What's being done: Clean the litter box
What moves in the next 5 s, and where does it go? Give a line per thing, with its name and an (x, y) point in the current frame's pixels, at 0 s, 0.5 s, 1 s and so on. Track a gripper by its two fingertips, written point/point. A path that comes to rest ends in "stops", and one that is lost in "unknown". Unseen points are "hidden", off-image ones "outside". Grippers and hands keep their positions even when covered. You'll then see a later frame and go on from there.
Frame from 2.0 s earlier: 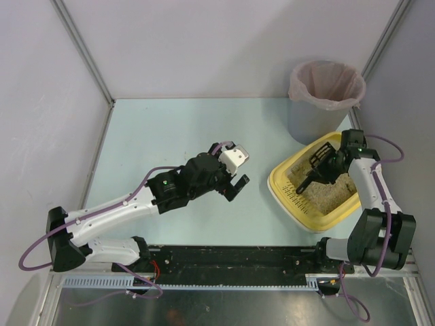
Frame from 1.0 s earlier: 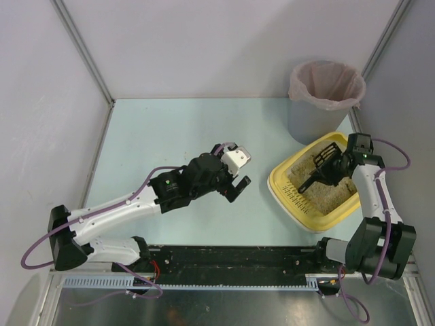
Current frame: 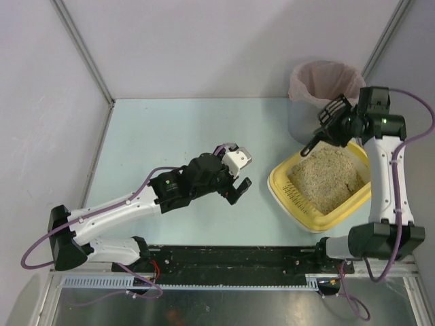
black slotted litter scoop: (329, 121) (317, 84) (324, 64) (342, 60) (345, 60) (342, 72) (339, 91) (330, 149) (324, 181) (325, 175) (335, 167)
robot's right gripper: (316, 134)/(319, 138) (304, 99)/(307, 103) (308, 70)/(308, 75) (329, 62)/(326, 67) (332, 63)/(329, 68) (329, 73)/(326, 78) (321, 95)/(321, 100) (315, 168)/(318, 172) (312, 190)/(315, 195) (313, 186)/(317, 190) (325, 175)/(328, 180)

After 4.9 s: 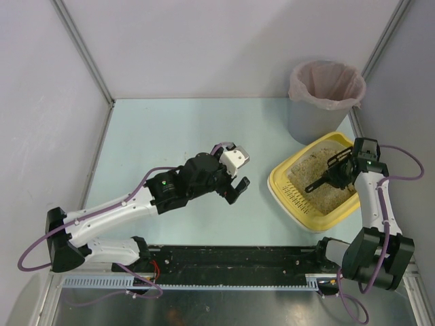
black slotted litter scoop: (334, 166) (335, 170) (331, 175) (331, 177) (328, 176) (327, 170) (322, 173) (322, 177) (323, 175) (326, 162) (323, 163)
robot's left gripper: (229, 166)/(246, 187) (229, 166)/(246, 187) (230, 166)/(247, 187) (231, 167)/(247, 188) (231, 167)/(247, 188) (232, 168)/(248, 189) (232, 168)/(248, 189) (232, 169)/(248, 190) (232, 169)/(249, 190) (235, 171)/(251, 192) (271, 178)/(286, 200)
robot's right gripper: (324, 176)/(327, 180) (326, 178)/(329, 182) (323, 182)/(326, 186) (322, 184)/(326, 188) (318, 190)/(321, 193) (317, 178)/(325, 185) (314, 178)/(323, 185) (313, 188)/(320, 194) (316, 187)/(320, 190) (319, 177)/(322, 181) (312, 180)/(316, 183)

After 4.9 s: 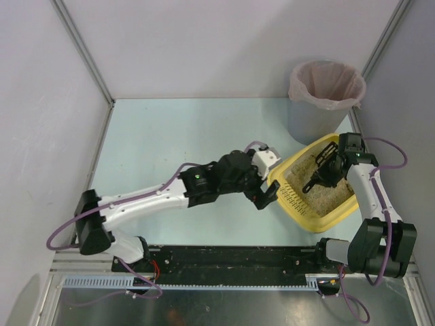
black slotted litter scoop: (324, 162) (321, 166) (320, 166) (320, 166) (327, 167) (330, 175) (326, 171) (324, 172) (311, 179) (301, 183) (305, 179)
robot's left gripper: (262, 176)/(277, 197) (289, 187)/(302, 208) (302, 192)/(313, 211) (299, 190)/(306, 202) (305, 197)/(307, 199) (307, 200)/(309, 204) (303, 197)/(308, 204) (298, 185)/(311, 208) (256, 180)/(267, 205) (246, 183)/(257, 208) (244, 183)/(256, 208)
robot's right gripper: (313, 178)/(317, 182) (310, 182)/(313, 185) (308, 184)/(312, 188) (308, 183)/(311, 187) (312, 183)/(317, 188) (305, 189)/(312, 199) (304, 190)/(306, 194) (304, 189)/(307, 193) (300, 199)/(302, 203) (293, 202)/(296, 206) (299, 194)/(301, 198)

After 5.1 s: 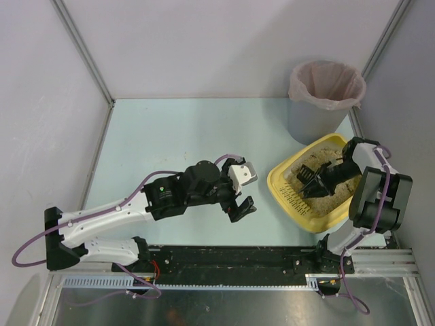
black slotted litter scoop: (305, 178) (311, 171) (314, 168) (316, 165) (316, 166) (316, 165) (319, 162) (323, 159) (325, 159) (324, 158) (320, 158)
robot's left gripper: (244, 182)/(256, 208) (243, 181)/(255, 206) (242, 181)/(255, 206) (243, 182)/(255, 207) (244, 183)/(256, 208) (244, 184)/(256, 208) (244, 184)/(256, 209) (259, 180)/(271, 205) (265, 175)/(278, 200) (262, 178)/(275, 202) (261, 177)/(274, 202)
robot's right gripper: (300, 193)/(303, 197) (306, 183)/(308, 187) (307, 180)/(309, 184) (305, 178)/(308, 182) (300, 182)/(303, 186) (300, 183)/(302, 186) (304, 180)/(307, 183) (306, 179)/(309, 182) (308, 179)/(311, 183) (305, 178)/(308, 182) (301, 180)/(304, 183)

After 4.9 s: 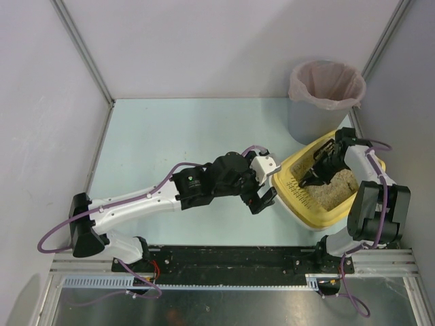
black slotted litter scoop: (320, 158) (319, 158) (322, 158) (317, 158) (316, 158) (316, 158) (314, 156) (315, 151) (311, 120) (303, 82) (318, 71)
robot's left gripper: (261, 177)/(274, 202) (261, 178)/(274, 203) (262, 180)/(275, 204) (263, 181)/(275, 205) (263, 182)/(275, 206) (263, 182)/(275, 206) (263, 182)/(275, 207) (257, 172)/(271, 196) (255, 169)/(270, 193) stops
robot's right gripper: (302, 180)/(305, 184) (301, 179)/(304, 182) (304, 179)/(307, 182) (299, 179)/(302, 183) (298, 179)/(301, 183) (300, 179)/(303, 183) (297, 179)/(301, 182) (297, 179)/(301, 183) (289, 150)/(293, 154) (276, 106)/(279, 110) (289, 78)/(288, 83)

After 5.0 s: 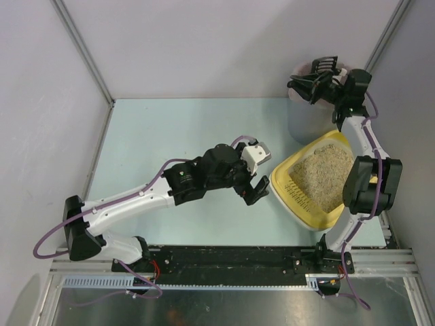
black slotted litter scoop: (319, 71) (335, 52) (330, 68) (328, 65) (332, 82) (326, 138) (322, 175) (317, 181) (313, 182) (308, 186) (301, 181)
robot's left gripper: (253, 169)/(268, 191) (253, 169)/(268, 191) (253, 169)/(268, 191) (250, 165)/(266, 187) (245, 144)/(263, 168) (263, 139)/(280, 160) (288, 146)/(303, 161) (300, 158)/(313, 169) (309, 168)/(315, 171) (305, 174)/(305, 174) (296, 171)/(297, 171)
robot's right gripper: (290, 78)/(289, 82) (306, 60)/(303, 63) (303, 70)/(300, 73) (300, 69)/(297, 73) (298, 98)/(298, 102) (299, 173)/(302, 175) (299, 211)/(303, 213) (298, 216)/(302, 218) (296, 219)/(300, 220) (298, 212)/(308, 215) (311, 196)/(324, 201)

